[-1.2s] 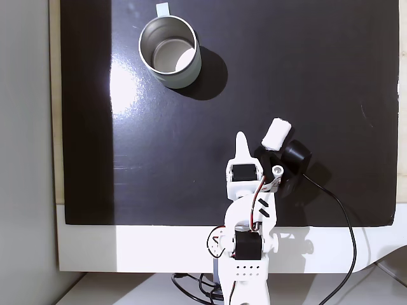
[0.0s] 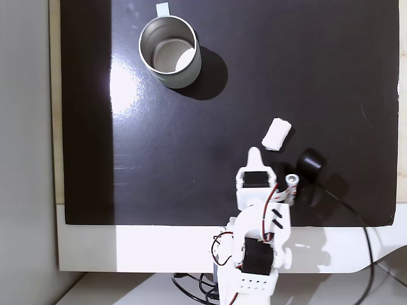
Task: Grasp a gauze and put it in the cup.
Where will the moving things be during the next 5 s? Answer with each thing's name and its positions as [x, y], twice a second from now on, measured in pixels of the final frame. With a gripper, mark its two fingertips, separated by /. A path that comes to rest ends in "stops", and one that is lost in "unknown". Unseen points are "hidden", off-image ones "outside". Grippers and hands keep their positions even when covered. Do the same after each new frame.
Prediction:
gripper: [256, 149]/[256, 149] [285, 145]/[281, 134] [284, 158]/[261, 140] [287, 153]/[266, 136] [278, 150]/[263, 137] [277, 147]/[274, 145] [260, 127]/[256, 123] [206, 72]/[203, 67] [155, 62]/[152, 58] [159, 59]/[144, 34] unknown

